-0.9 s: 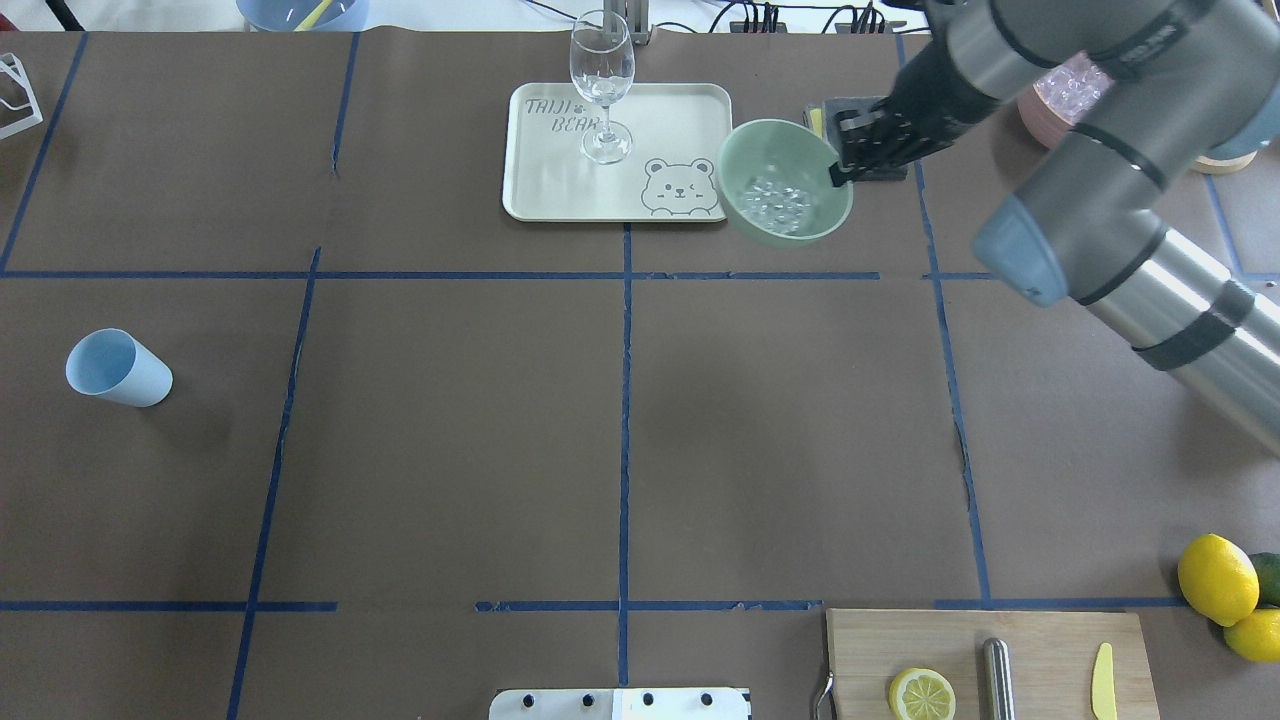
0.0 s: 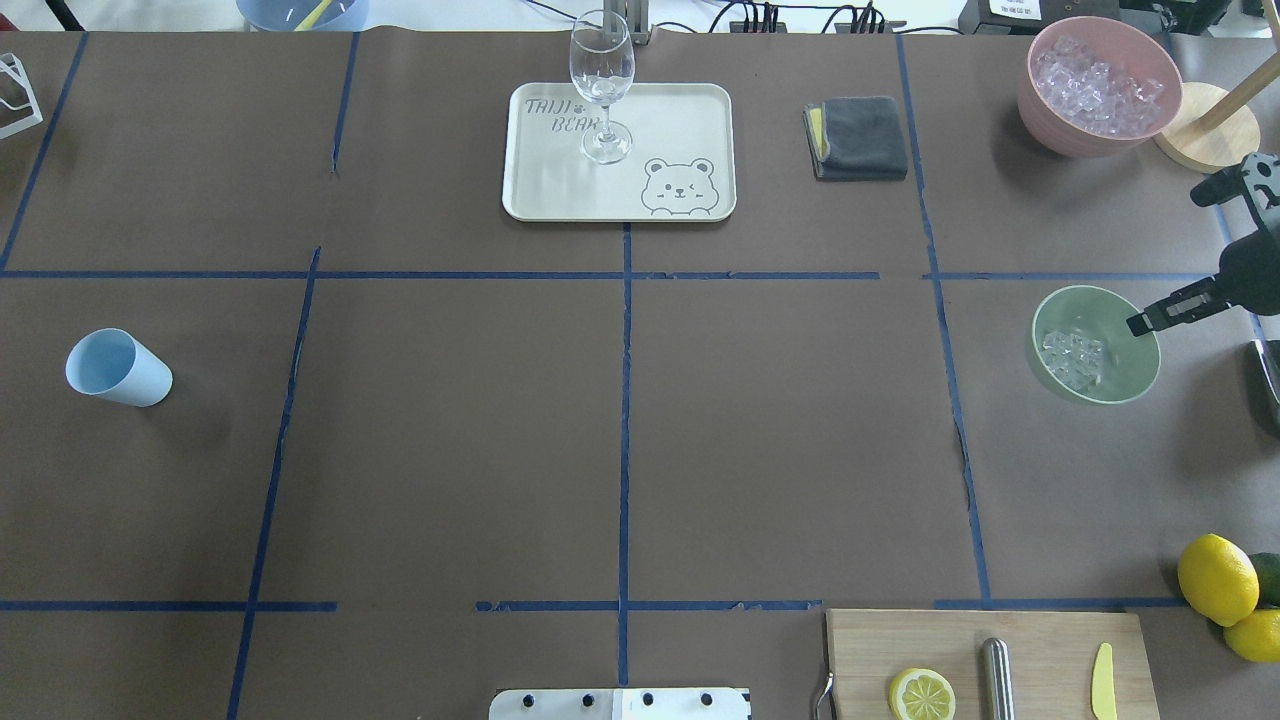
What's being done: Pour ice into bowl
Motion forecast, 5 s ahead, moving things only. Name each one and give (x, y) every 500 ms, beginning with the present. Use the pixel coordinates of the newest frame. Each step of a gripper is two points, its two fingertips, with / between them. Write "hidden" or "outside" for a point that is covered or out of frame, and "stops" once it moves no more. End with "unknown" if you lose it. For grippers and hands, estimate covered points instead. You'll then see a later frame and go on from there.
green bowl with ice: (1094, 344) (1113, 367) (1108, 372) stops
robot's right gripper: (1149, 341)/(1151, 340) (1157, 353)/(1159, 352) (1146, 355)/(1149, 355) (1146, 337)/(1177, 325) outside outside outside outside outside outside outside

